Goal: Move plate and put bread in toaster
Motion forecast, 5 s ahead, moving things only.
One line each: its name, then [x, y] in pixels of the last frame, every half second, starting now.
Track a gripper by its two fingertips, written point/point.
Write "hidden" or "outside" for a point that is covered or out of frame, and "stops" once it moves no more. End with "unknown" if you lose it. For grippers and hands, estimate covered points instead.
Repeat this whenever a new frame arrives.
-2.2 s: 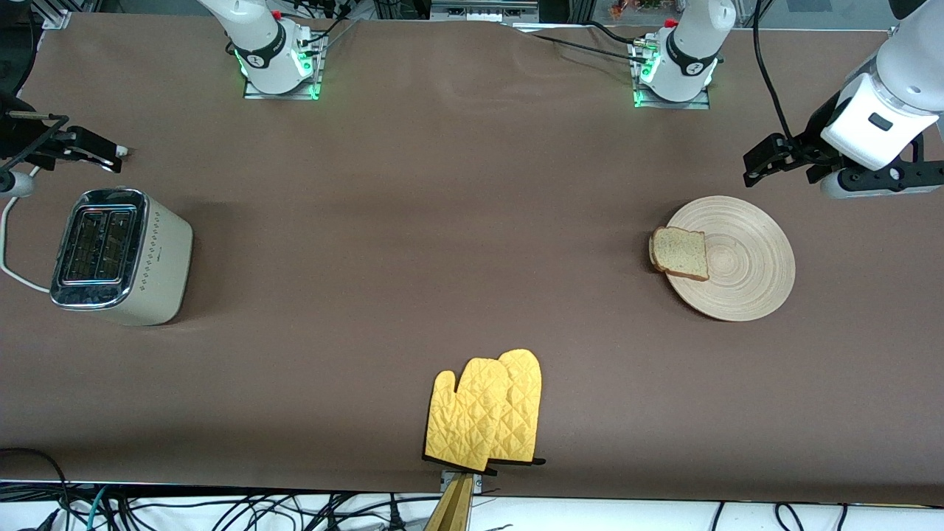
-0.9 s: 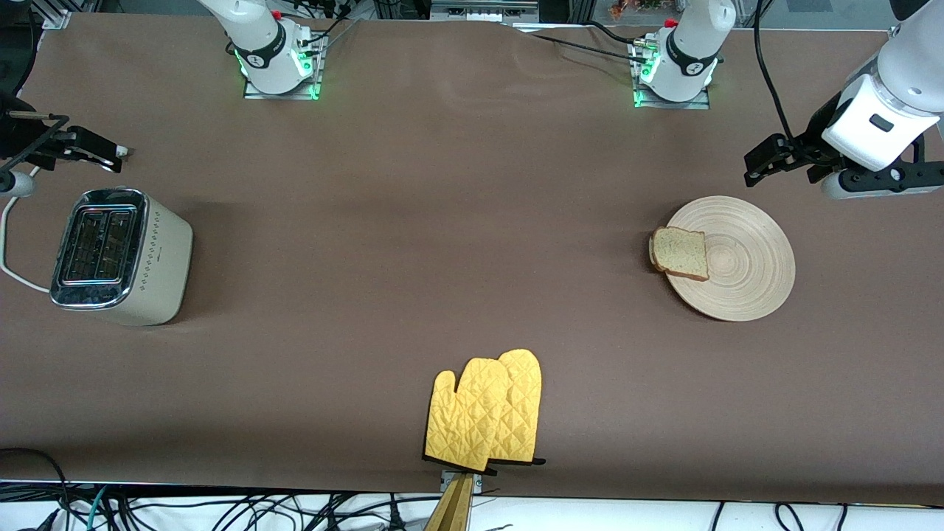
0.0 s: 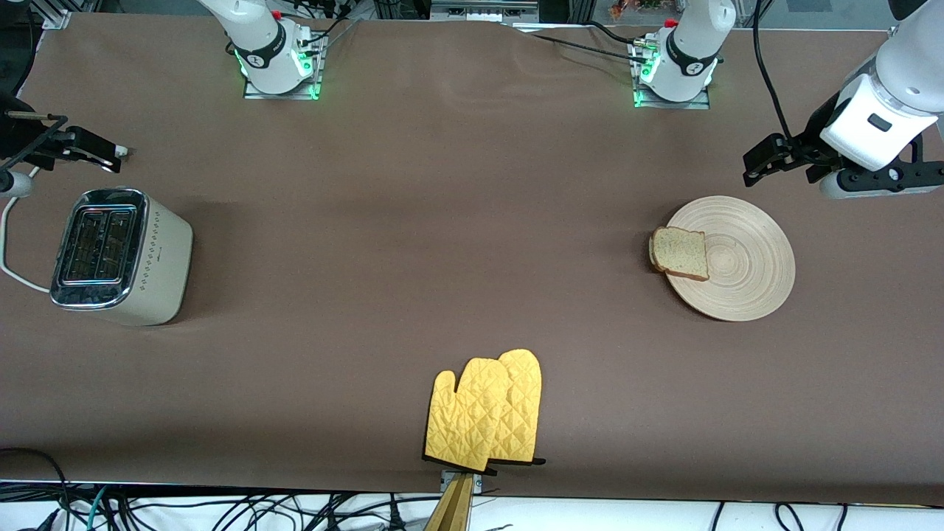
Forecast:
round wooden plate: [730, 258] [730, 258] [730, 258] [730, 258] [730, 258] [730, 258] [730, 258] [730, 258] [730, 258] [728, 257] [714, 248]
slice of bread: [680, 252] [680, 252] [680, 252] [680, 252] [680, 252] [680, 252] [680, 252] [680, 252] [680, 252] [678, 250] [665, 232]
robot's left gripper: [749, 180]/[806, 176] [749, 180]/[806, 176] [751, 182]/[809, 178] [755, 190]/[815, 184] [754, 215]/[812, 210] [777, 239]/[820, 235] [792, 241]/[819, 245] [788, 242]/[808, 250] [772, 245]/[785, 252] [764, 246]/[768, 249] [757, 246]/[759, 249]

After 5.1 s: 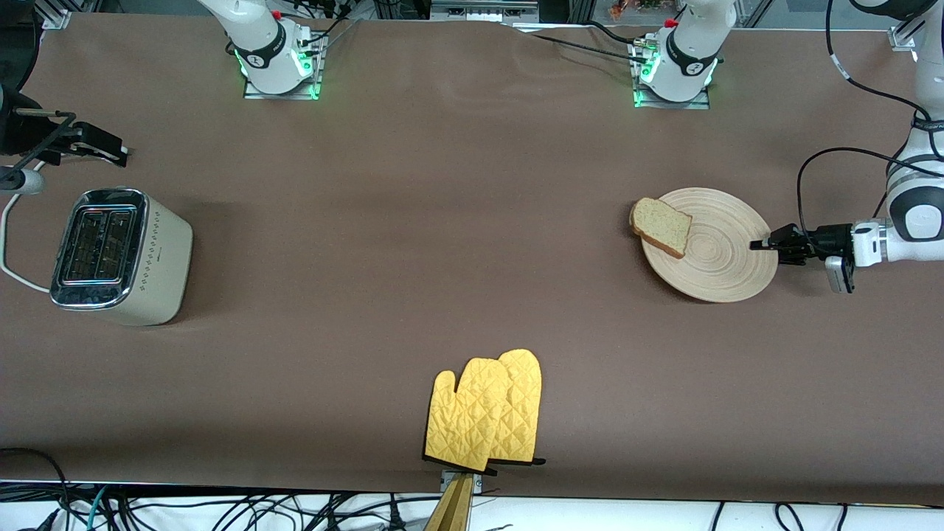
round wooden plate: [710, 245] [686, 248] [660, 256] [609, 265] [522, 272] [466, 264] [441, 253] stops
slice of bread: [661, 227] [640, 226] [613, 233] [562, 243] [473, 254] [419, 247] [399, 236] stops
robot's left gripper: [752, 246]/[753, 250] [734, 255]/[736, 257] [710, 268]/[711, 270] [664, 272]/[665, 274] [574, 279]/[576, 279] [516, 266]/[518, 267] [488, 257]/[491, 259] [486, 258]/[489, 260] [490, 264]/[499, 269] [534, 280]/[549, 289] [636, 269]/[660, 292]

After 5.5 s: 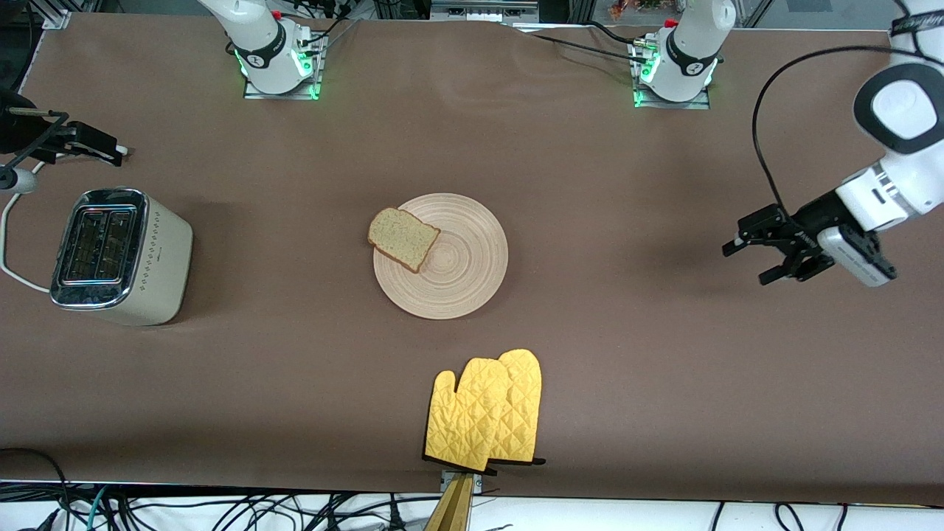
robot's left gripper: [727, 253]/[760, 278] [769, 195]/[815, 210] [795, 168]/[853, 167] [796, 170]/[854, 164] stops
robot's right gripper: [57, 158]/[117, 160] [58, 158]/[118, 160] [58, 158]/[118, 160] [70, 154]/[128, 154] [138, 185]/[192, 179] [195, 219]/[240, 214] [227, 218]/[263, 218] [273, 226]/[300, 226] [315, 236]/[334, 237] [351, 221]/[368, 220] [364, 222]/[377, 222]

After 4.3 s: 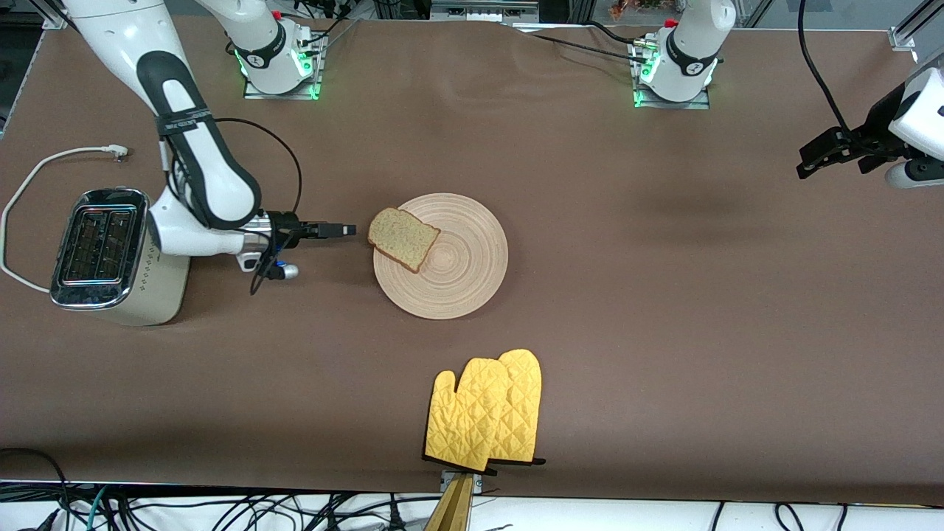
slice of bread: [403, 239] [403, 239] [403, 239] [404, 240] [389, 243] [293, 228] [177, 209] [106, 219] [73, 228] [63, 232] [63, 229]
robot's right gripper: [338, 228]/[356, 228] [361, 220]/[375, 220] [369, 224]/[379, 224] [376, 223]/[377, 223] [367, 224]/[367, 224] [285, 216]/[286, 216] [143, 190]/[145, 190] [61, 194]/[64, 194] [23, 213]/[26, 213] stops

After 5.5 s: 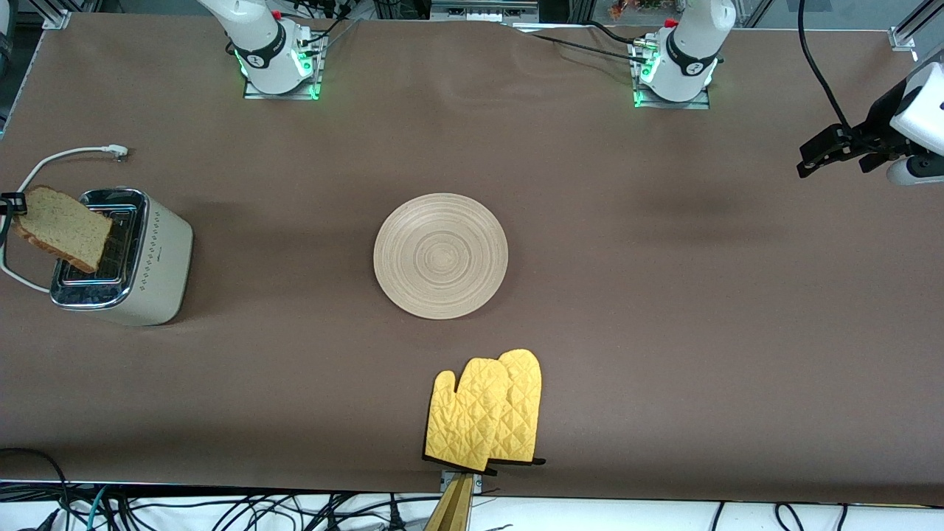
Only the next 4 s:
slice of bread: [63, 227] [68, 230] [76, 230] [84, 231] [91, 234] [97, 240] stops
robot's right gripper: [21, 209]/[23, 208] [27, 211]/[30, 211] [34, 213]/[37, 213] [47, 217]/[49, 217] [47, 219]/[62, 218] [21, 230]/[76, 223] [57, 230]/[118, 224] [72, 241]/[130, 231] [34, 190]/[94, 183]

